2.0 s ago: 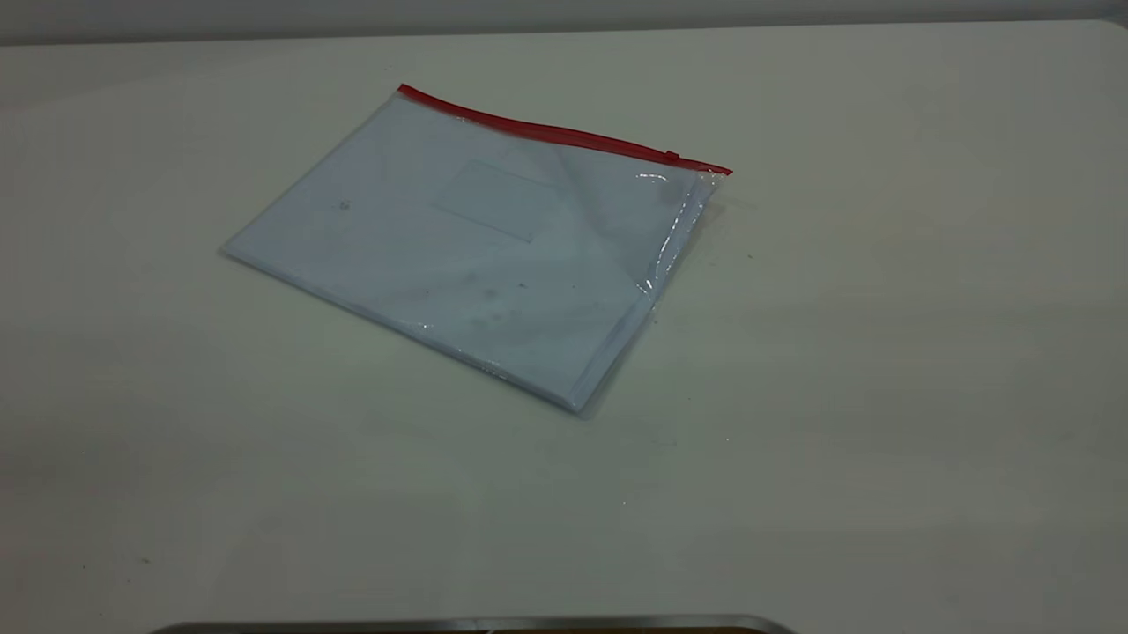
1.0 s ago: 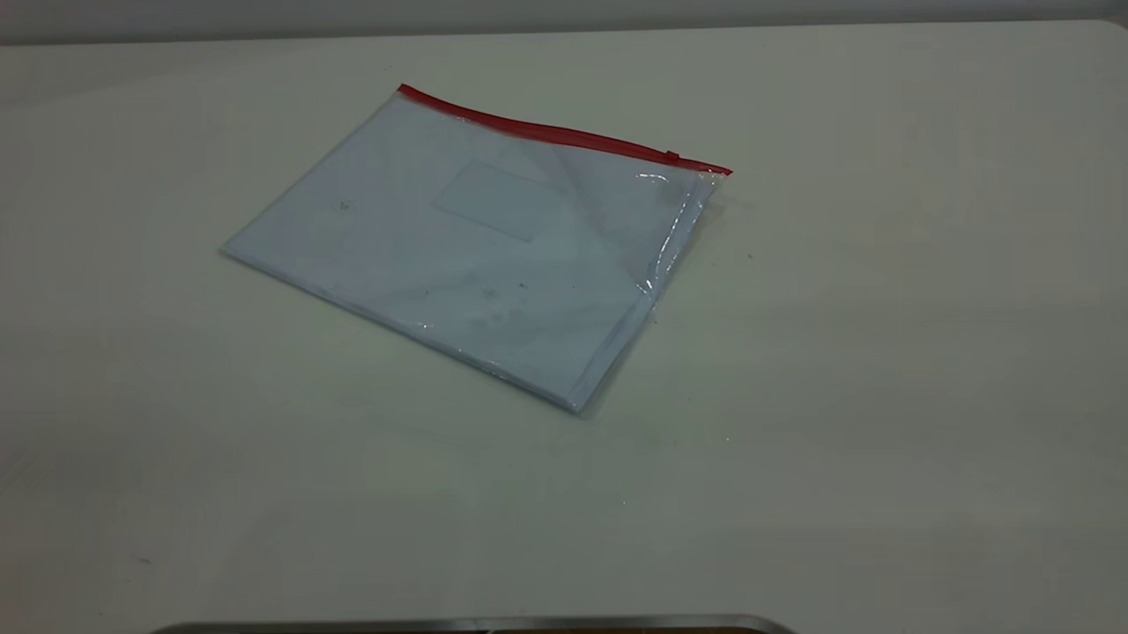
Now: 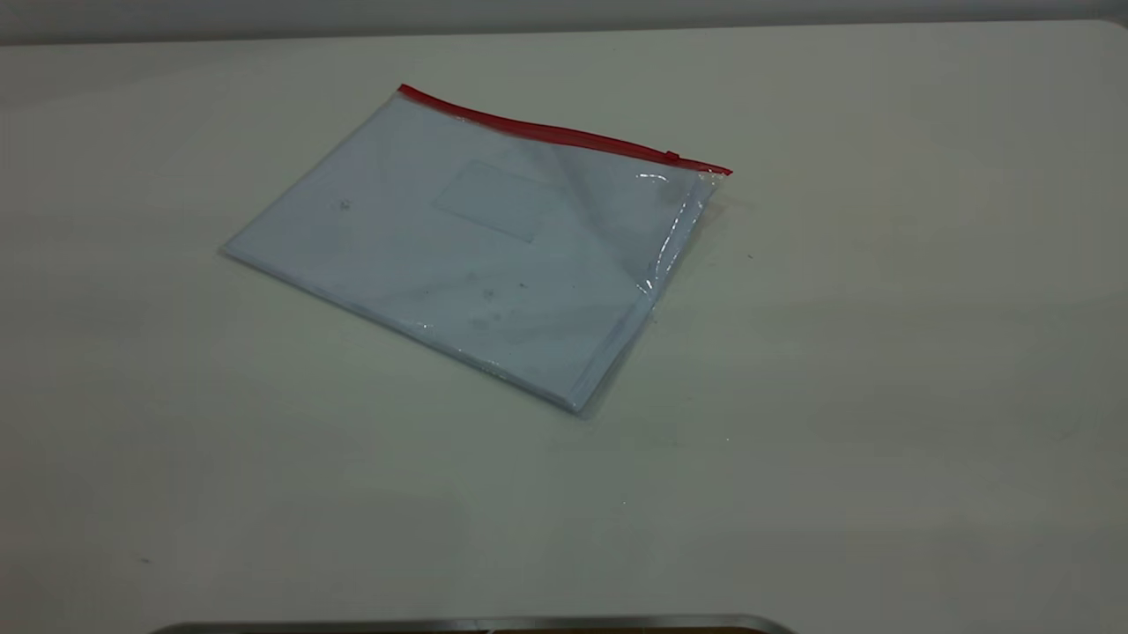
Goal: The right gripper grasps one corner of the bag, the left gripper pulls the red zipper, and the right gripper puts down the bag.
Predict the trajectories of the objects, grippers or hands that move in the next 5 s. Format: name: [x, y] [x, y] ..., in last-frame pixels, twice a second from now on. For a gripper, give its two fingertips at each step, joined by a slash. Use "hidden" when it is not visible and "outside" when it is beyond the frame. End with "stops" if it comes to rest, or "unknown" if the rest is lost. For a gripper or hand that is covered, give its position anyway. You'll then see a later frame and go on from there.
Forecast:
clear plastic bag with red zipper: [483, 240] [483, 240] [483, 240] [483, 240] [483, 240] [483, 240] [483, 240] [481, 246] [483, 277] [521, 339] [526, 311]
robot's left gripper: outside outside outside outside/[254, 6] [194, 4]/[253, 10] [203, 1]/[262, 4] outside/[263, 2] outside/[263, 2] [226, 25]/[272, 43] [410, 72]/[430, 110] [549, 63]/[564, 100]
robot's right gripper: outside outside outside [959, 137]/[1026, 155] [808, 170]/[851, 192] [699, 213]/[737, 224] [669, 200]/[707, 209] [638, 216]/[658, 221] [633, 210]/[634, 210] [688, 224]/[688, 224] [676, 184]/[677, 183]

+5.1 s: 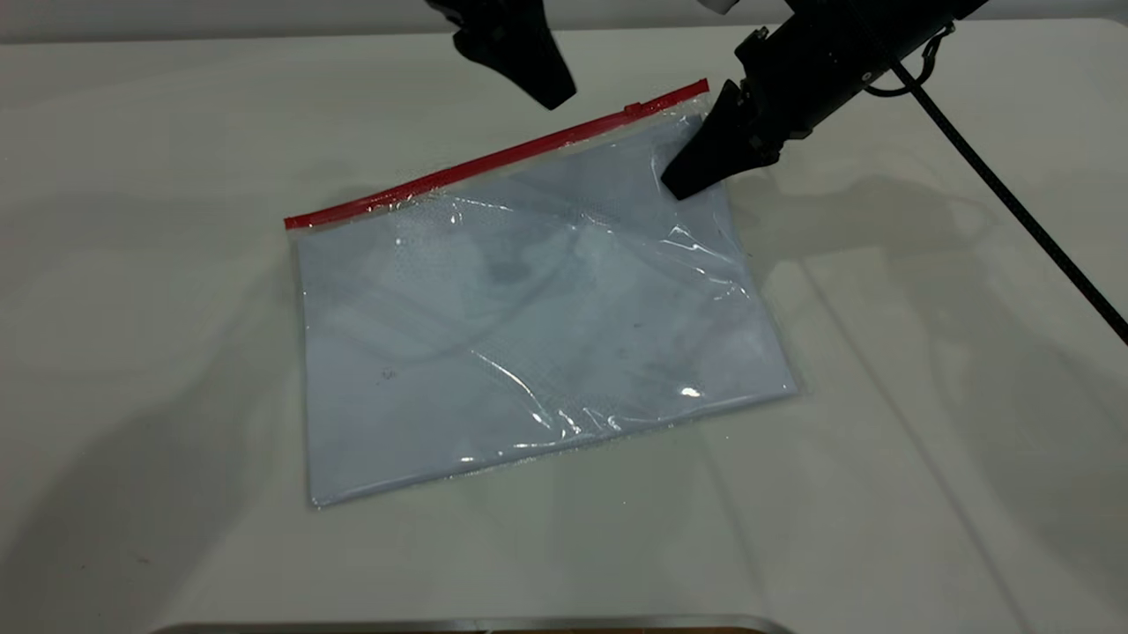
clear plastic bag with red zipper: [525, 303] [512, 298] [500, 294] [500, 294] [500, 294] [507, 289] [517, 281] [602, 250] [637, 244] stops
robot's left gripper: [559, 59]/[574, 96] [603, 75]/[607, 119] [604, 82]/[611, 126] [610, 81]/[617, 114] [618, 99]/[626, 128] [628, 106]/[629, 112] [630, 101]/[631, 104] [634, 84]/[634, 87] [577, 134]/[577, 137] [495, 182]/[495, 185] [438, 195]/[437, 198]
robot's right gripper: [674, 180]/[674, 179] [646, 167]/[646, 165] [641, 168]/[641, 165] [640, 167]/[640, 165] [640, 167]/[640, 165] [639, 165]/[639, 163] [653, 149]/[653, 147] [734, 97]/[735, 96] [774, 86]/[774, 85] [775, 86]/[775, 86] [765, 86]/[766, 85]

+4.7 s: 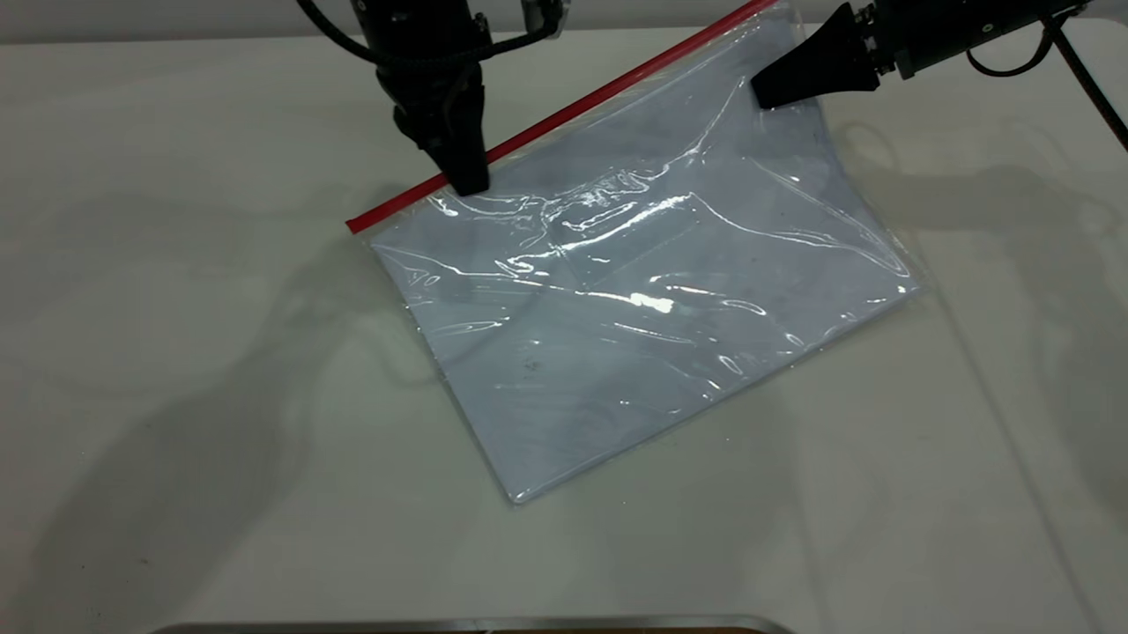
clear plastic bag with red zipper: [638, 247] [649, 237] [660, 227] [671, 217] [684, 225] [698, 234] [711, 242] stops
robot's left gripper: [471, 190]/[471, 193] [424, 197]/[424, 201] [415, 197]/[415, 201] [398, 202]/[397, 207] [383, 208]/[387, 239] [355, 64]/[396, 104] outside outside outside outside outside
robot's right gripper: [771, 87]/[771, 86] [764, 83]/[765, 82] [771, 73]/[772, 73] [803, 63]/[807, 63] [830, 37]/[860, 35] outside outside outside outside outside outside

